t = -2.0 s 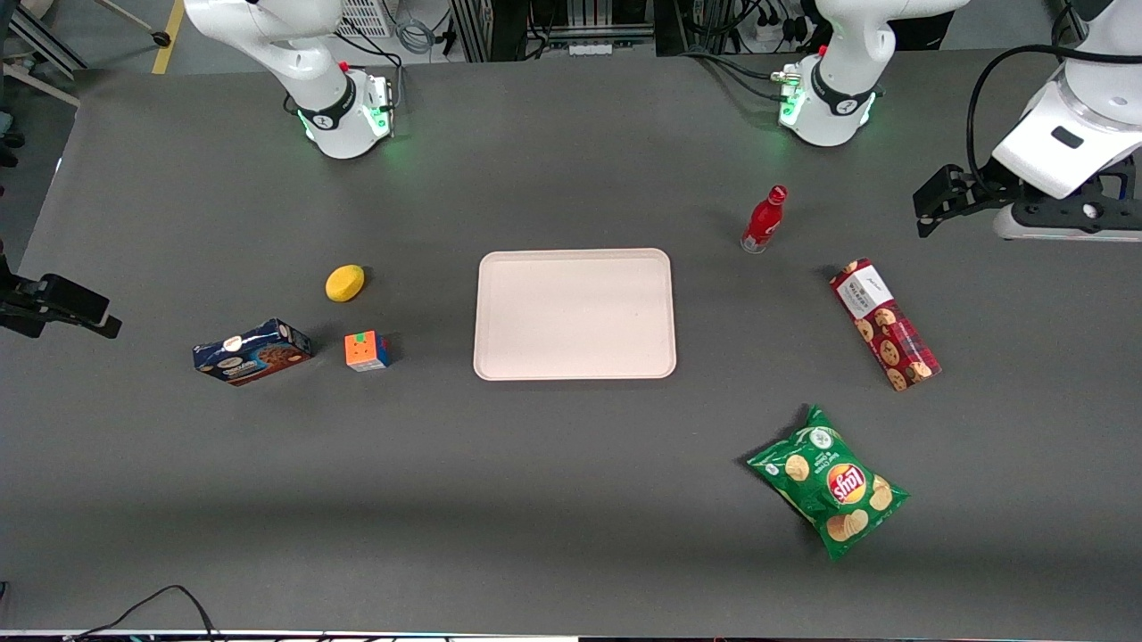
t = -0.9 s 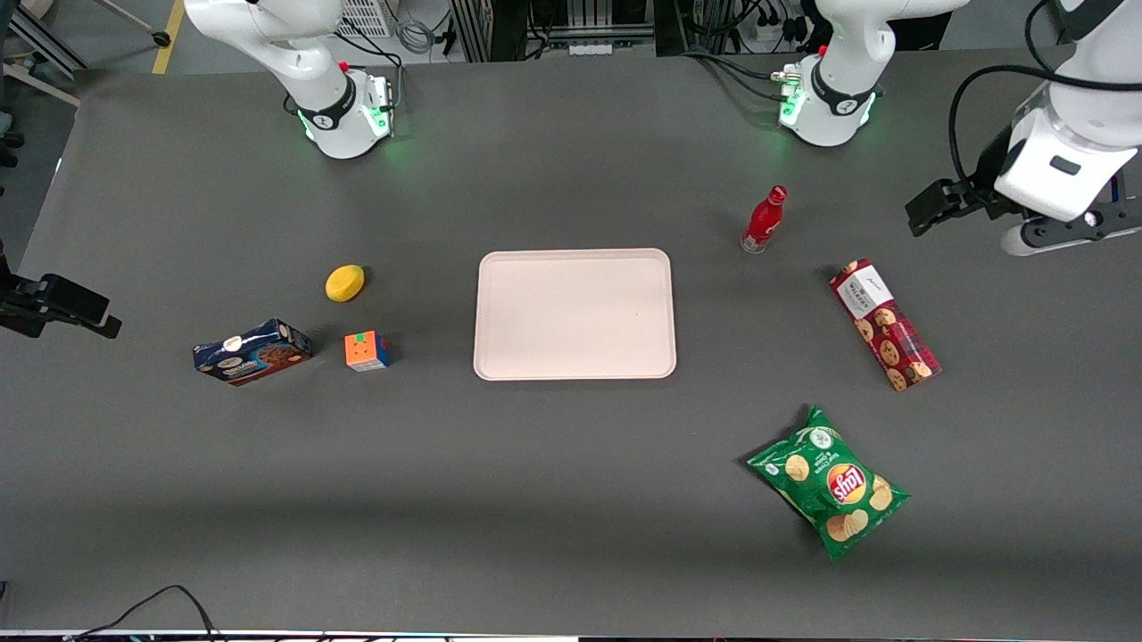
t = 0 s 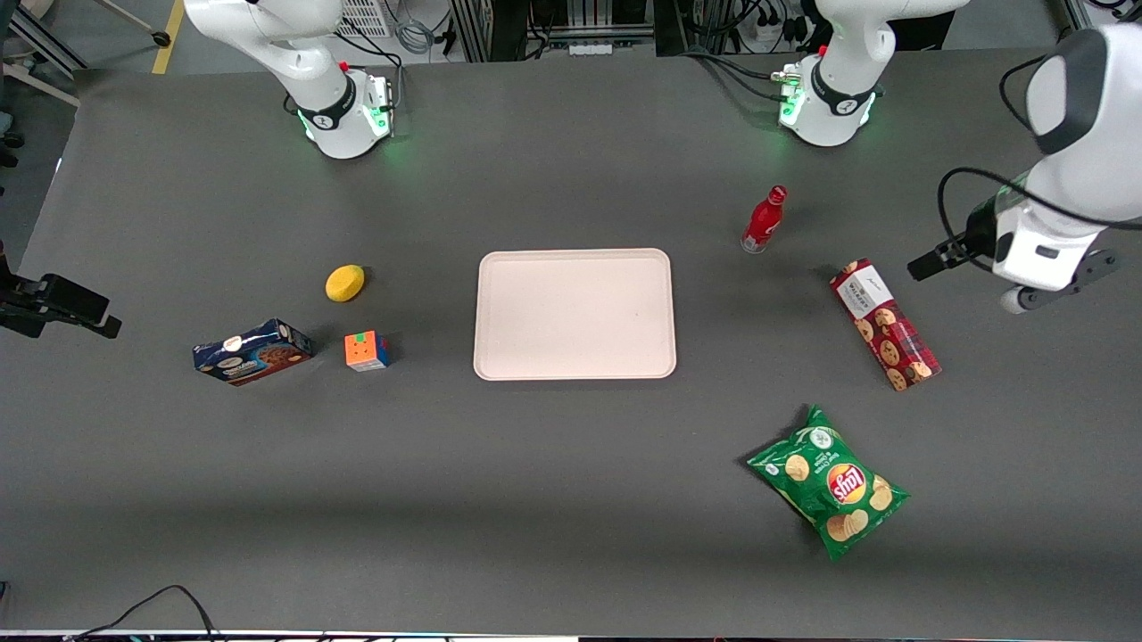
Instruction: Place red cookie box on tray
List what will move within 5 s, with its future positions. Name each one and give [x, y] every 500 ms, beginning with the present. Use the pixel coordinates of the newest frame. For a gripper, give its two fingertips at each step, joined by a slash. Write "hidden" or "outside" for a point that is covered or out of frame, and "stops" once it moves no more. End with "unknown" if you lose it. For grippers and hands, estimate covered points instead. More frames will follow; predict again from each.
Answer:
red cookie box: [885, 325] [885, 325] [885, 325] [885, 325] [885, 325] [888, 323] [913, 314] [965, 275] [915, 248] [800, 235] [661, 223]
gripper: [914, 272]/[968, 245] [889, 295]/[935, 273] [882, 311]/[924, 290] [869, 323]/[909, 304] [861, 331]/[900, 313] [870, 328]/[885, 321] [882, 327]/[894, 322] [952, 275]/[966, 271] [930, 256]/[945, 254] [771, 229]/[786, 229] [645, 201]/[659, 201]

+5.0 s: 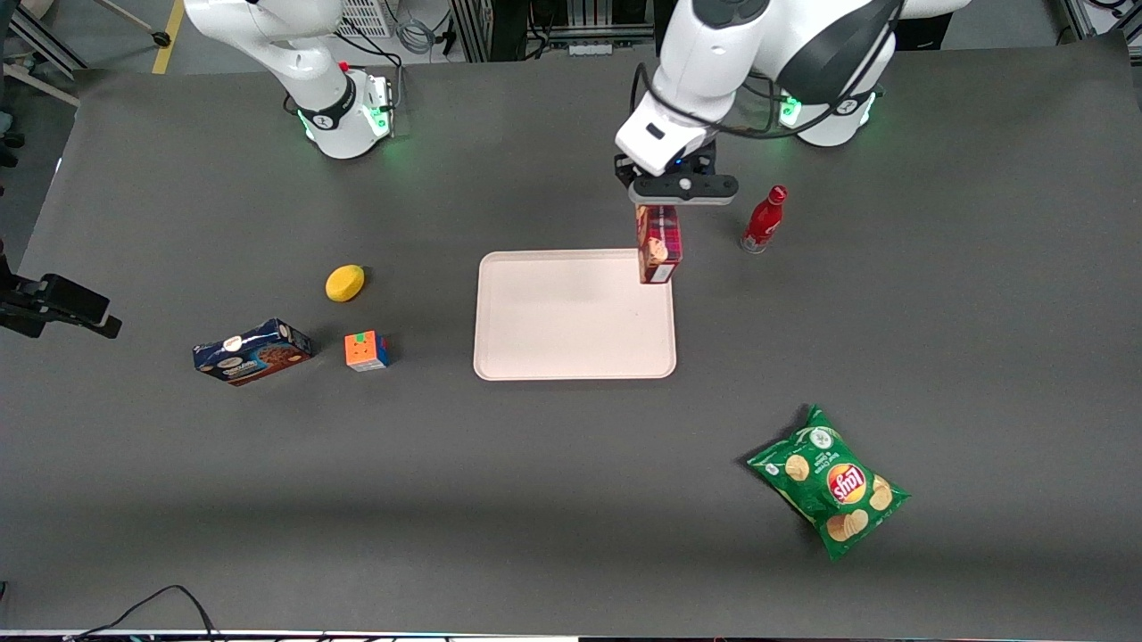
red cookie box: [657, 223] [647, 256] [643, 281] [642, 293] [642, 302] stops
gripper: [644, 201]/[658, 201] [636, 248]/[648, 247] [630, 278]/[642, 277] [634, 290]/[645, 289] [633, 298]/[644, 297] [632, 310]/[643, 310] [619, 312]/[659, 310] [629, 324]/[677, 319] [673, 305]/[731, 302] [858, 276]/[928, 268] [923, 268]/[988, 259]

